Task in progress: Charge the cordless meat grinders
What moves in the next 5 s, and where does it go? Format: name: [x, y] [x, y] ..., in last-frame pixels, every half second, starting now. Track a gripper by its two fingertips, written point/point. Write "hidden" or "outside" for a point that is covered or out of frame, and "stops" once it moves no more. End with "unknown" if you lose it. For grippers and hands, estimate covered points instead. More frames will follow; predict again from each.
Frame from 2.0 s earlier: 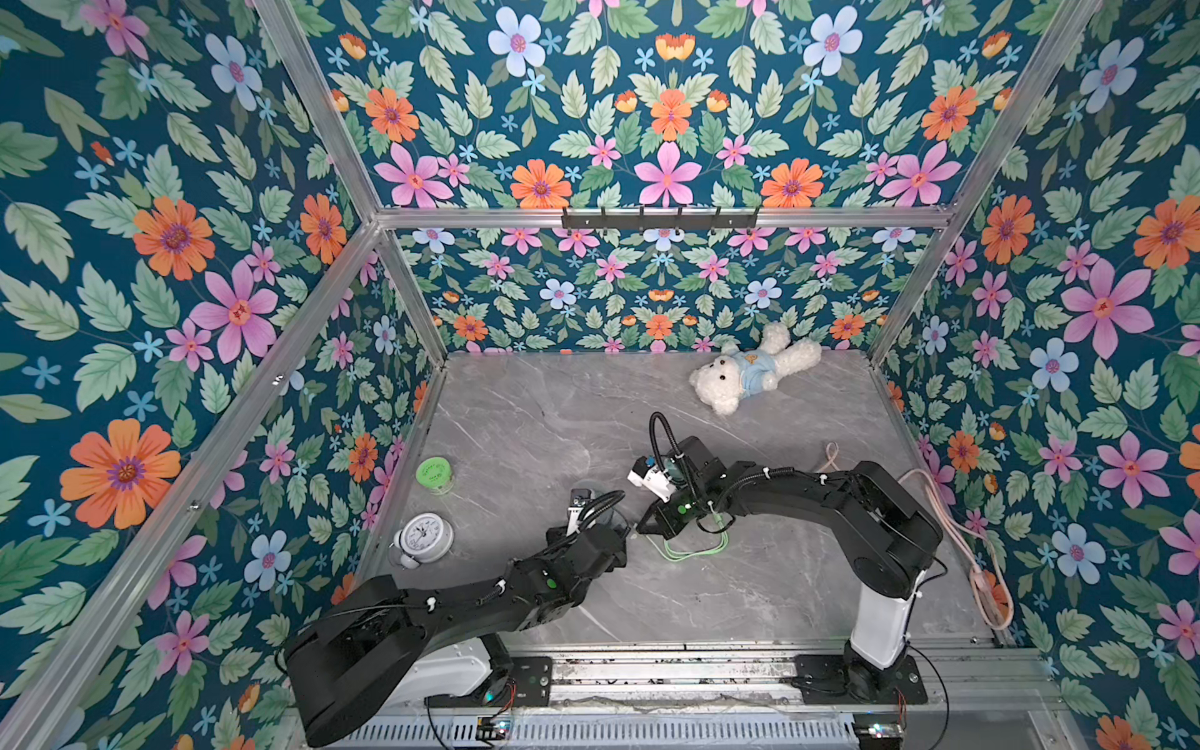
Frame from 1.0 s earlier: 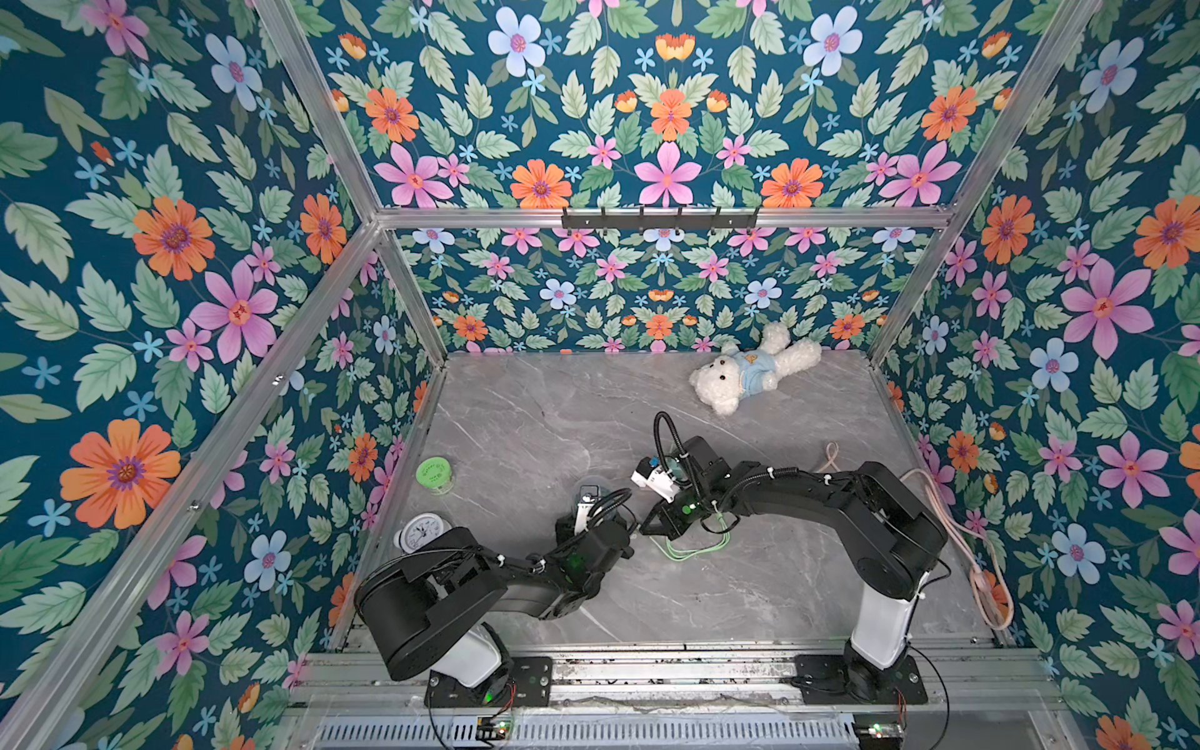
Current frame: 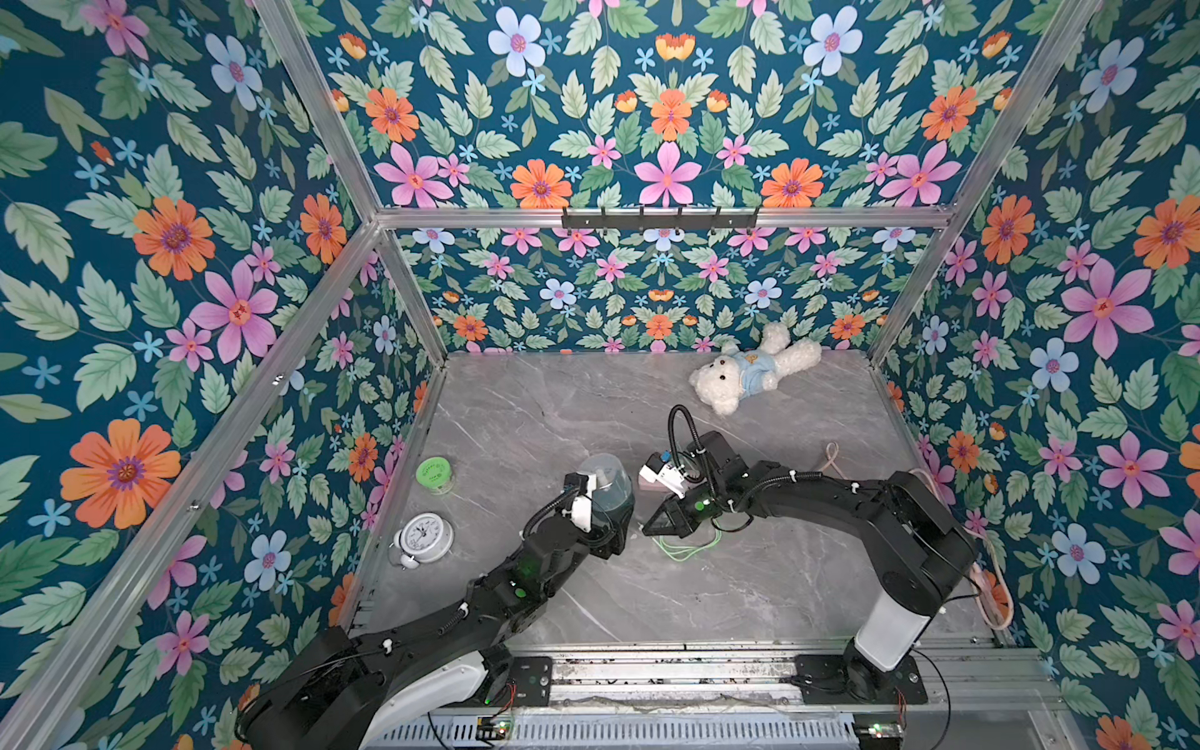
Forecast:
grey-blue meat grinder with clear bowl: [606, 493] [616, 490] [618, 485] [621, 483] [627, 480] [630, 485] [630, 482] [631, 480] [636, 477] stops
robot's left gripper: [594, 496]/[629, 506] [606, 490]/[639, 507] [608, 479]/[641, 499] [611, 475]/[644, 495] [618, 477]/[650, 499] [622, 481]/[652, 505] [621, 479]/[652, 501] [626, 478]/[657, 501] [630, 476]/[661, 499] stops
robot's right gripper: [644, 531]/[645, 531] [651, 520]/[651, 520] [652, 511]/[652, 511] [654, 509]/[654, 509] [657, 510]/[657, 511] [661, 512]/[661, 512] [659, 507]/[660, 508] [662, 505]/[662, 506] stops

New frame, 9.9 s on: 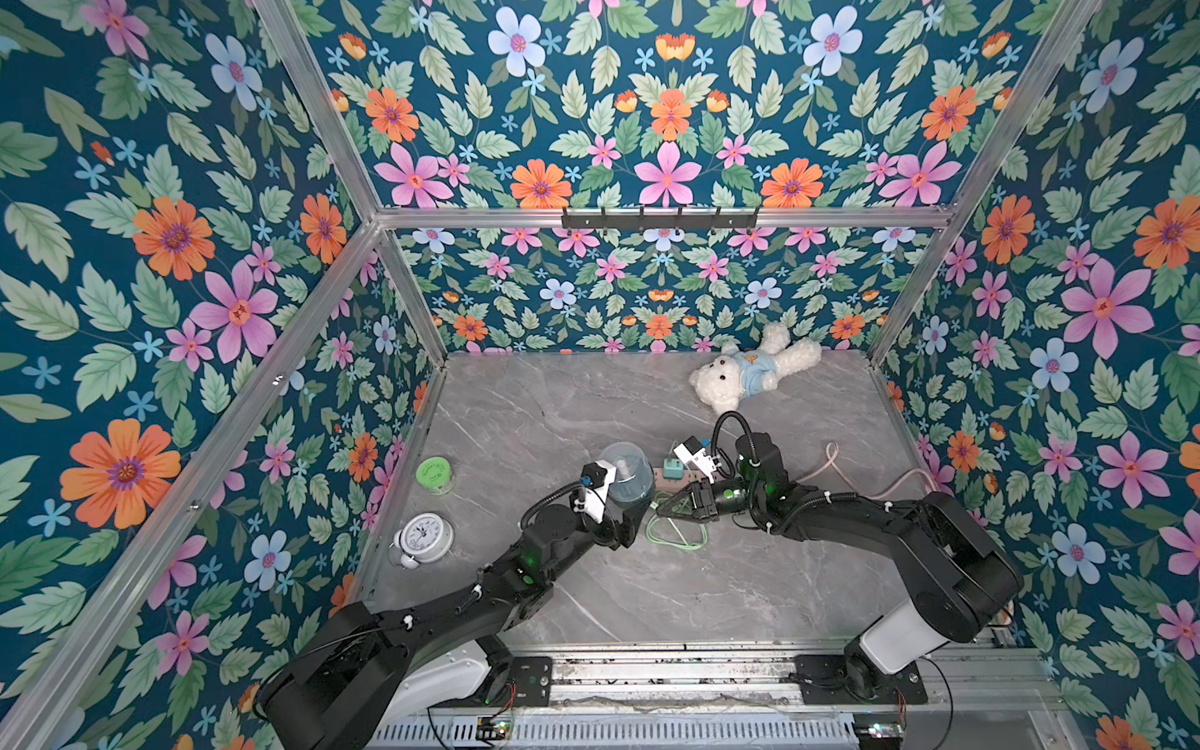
grey-blue meat grinder with clear bowl: [626, 482] [623, 477] [624, 476] [626, 475] [631, 477] [633, 486] [613, 499] [597, 509] stops
robot's left gripper: [620, 481]/[652, 502] [620, 480]/[652, 500] [617, 481]/[650, 499] [622, 479]/[655, 498] [623, 480]/[656, 500] [623, 485]/[655, 506] [600, 504]/[634, 522] [574, 514]/[610, 524] [583, 514]/[621, 526] [580, 504]/[622, 518] [533, 465]/[582, 467]
robot's right gripper: [658, 508]/[658, 509] [653, 507]/[654, 507] [650, 506]/[651, 506] [653, 504]/[654, 504] [654, 504]/[655, 504] [659, 500]/[663, 501] [681, 493]/[685, 493] [688, 497]/[695, 497] [694, 493]/[701, 493] [703, 490]/[712, 491] [724, 473]/[746, 472]

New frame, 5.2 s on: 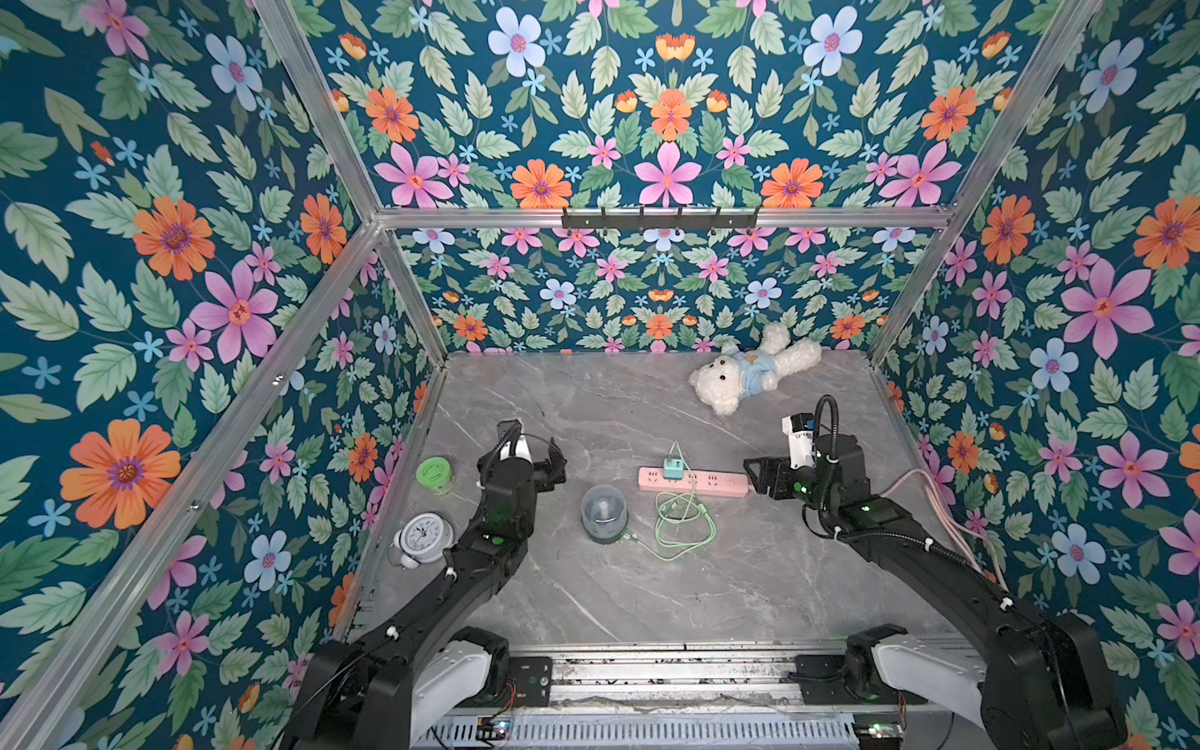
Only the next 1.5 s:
robot's left gripper: [501, 447]/[549, 441] [459, 466]/[504, 453] stops
robot's right gripper: [745, 463]/[774, 462] [785, 454]/[824, 459] [810, 472]/[856, 482] [803, 458]/[847, 464]

